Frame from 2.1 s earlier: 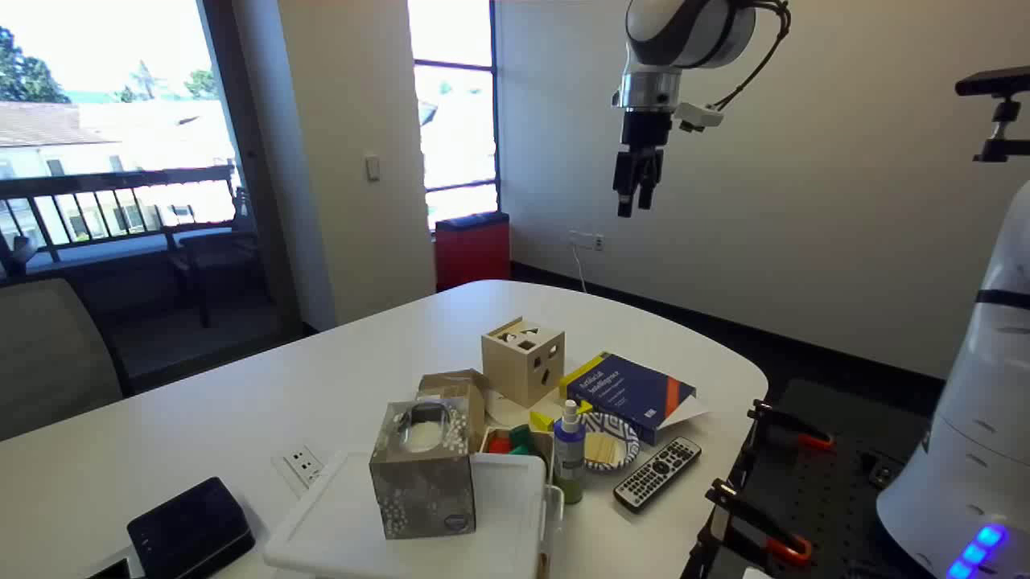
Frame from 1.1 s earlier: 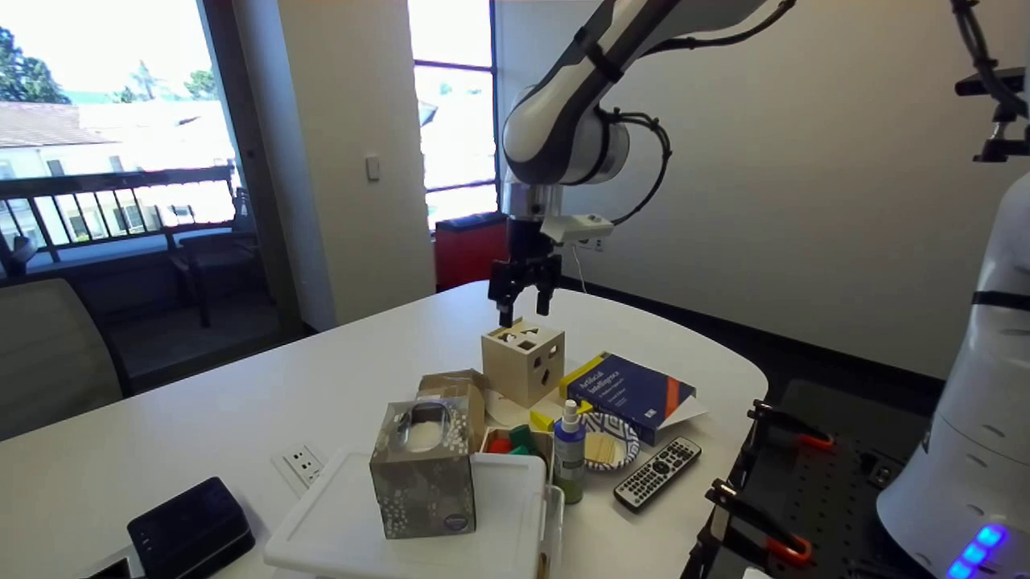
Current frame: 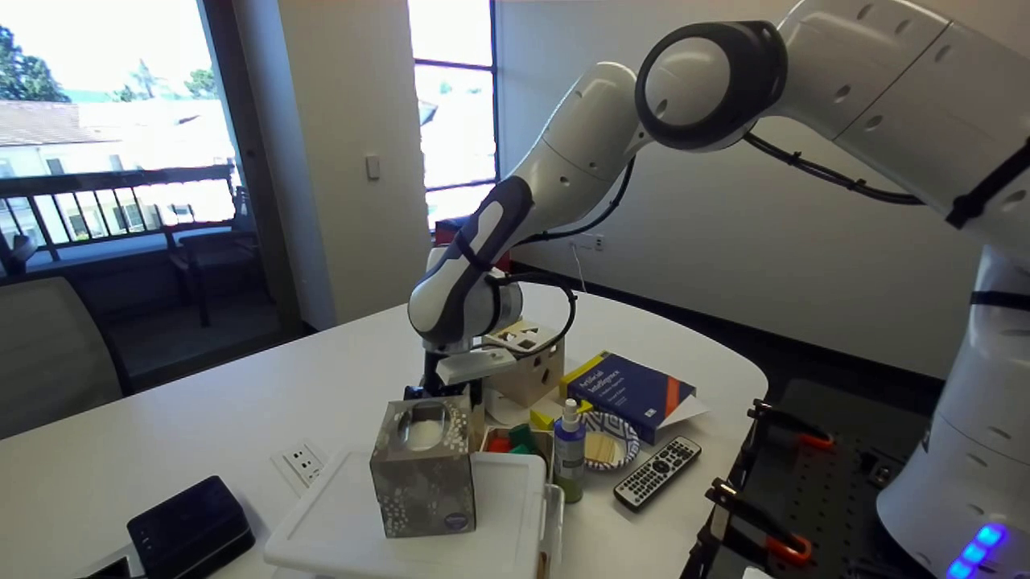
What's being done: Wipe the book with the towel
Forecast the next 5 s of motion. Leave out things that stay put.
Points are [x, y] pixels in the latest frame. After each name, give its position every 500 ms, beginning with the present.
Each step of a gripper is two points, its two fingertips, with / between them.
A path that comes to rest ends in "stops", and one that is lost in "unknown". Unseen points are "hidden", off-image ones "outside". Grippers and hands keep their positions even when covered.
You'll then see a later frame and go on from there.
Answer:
white paper towel: hidden hidden hidden [452, 415] [502, 384] [556, 350] [584, 341] [589, 353] [594, 365] [597, 371] [584, 384]
gripper: [462, 427]/[422, 441] [448, 439]/[423, 448] [433, 440]/[432, 440] [446, 397]/[446, 397] [496, 329]/[496, 329] [578, 298]/[577, 298] [599, 325]/[598, 325] [597, 353]/[596, 353] [609, 358]/[609, 358] [620, 357]/[619, 357] [599, 365]/[598, 365]

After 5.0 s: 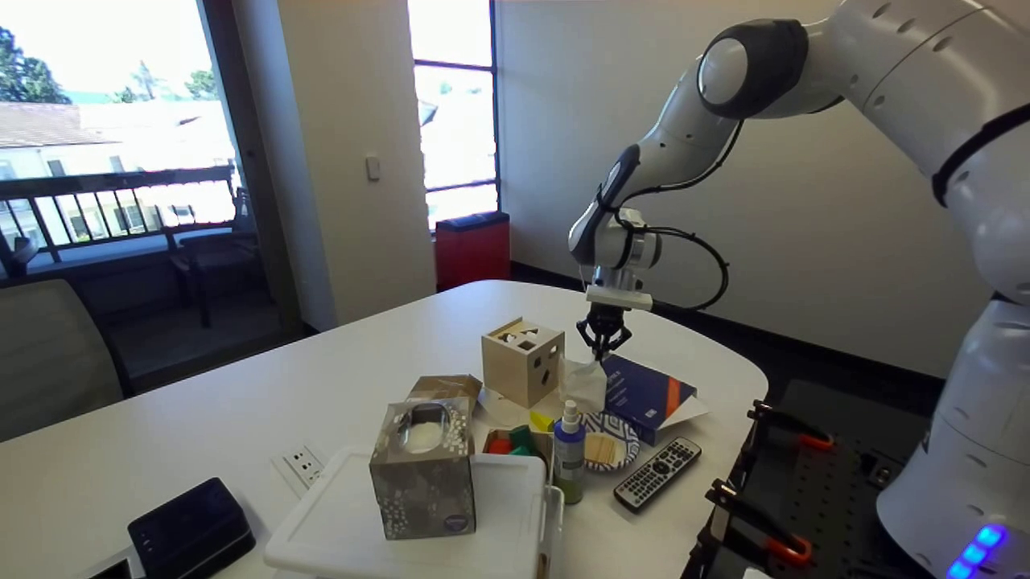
white paper towel: [584, 384] [596, 393] [609, 389] [620, 384] [617, 391] [605, 401] [612, 401] [619, 401] [629, 390] [616, 400] [611, 414]
gripper: [599, 365]/[598, 365] [612, 377]/[611, 377] [630, 367]/[629, 367] [656, 360]/[655, 360] [647, 374]/[647, 374] [629, 384]/[628, 384] [631, 396]/[630, 396] [649, 383]/[648, 383] [665, 377]/[665, 377] [645, 382]/[644, 382] [635, 401]/[634, 401]

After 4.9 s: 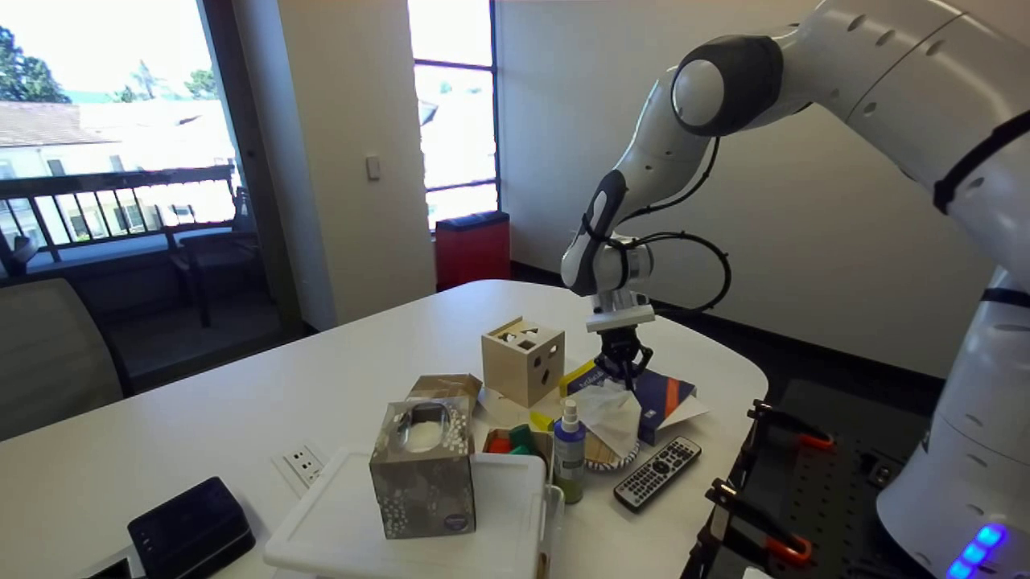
white paper towel: [608, 415] [618, 411] [628, 407] [629, 414] [628, 423] [635, 435] [642, 419] [635, 404] [602, 388] [523, 374] [455, 407]
gripper: [632, 395]/[632, 395] [652, 411]/[652, 411] [659, 393]/[659, 393] [672, 389]/[672, 389] [655, 397]/[655, 397] [661, 420]/[660, 420] [667, 399]/[666, 399] [667, 386]/[667, 386] [602, 357]/[601, 357] [514, 330]/[513, 330] [440, 370]/[439, 370]

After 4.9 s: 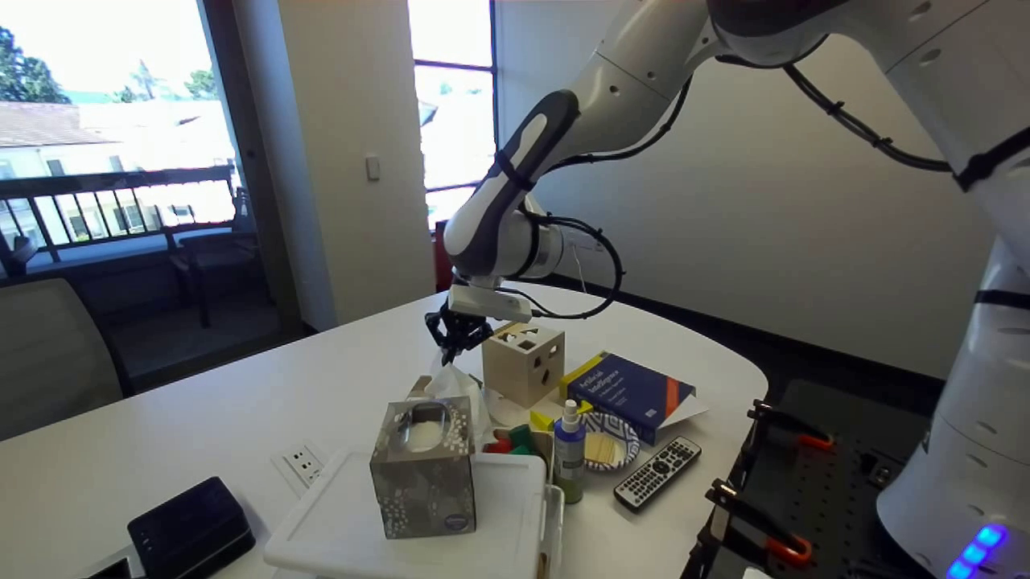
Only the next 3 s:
white paper towel: [457, 404] [442, 426] hidden hidden hidden hidden hidden
gripper: [448, 363]/[447, 363] [416, 415]/[416, 415] [437, 451]/[426, 451] [440, 411]/[410, 407] [459, 344]/[426, 342] [512, 320]/[476, 327] [535, 313]/[498, 324]

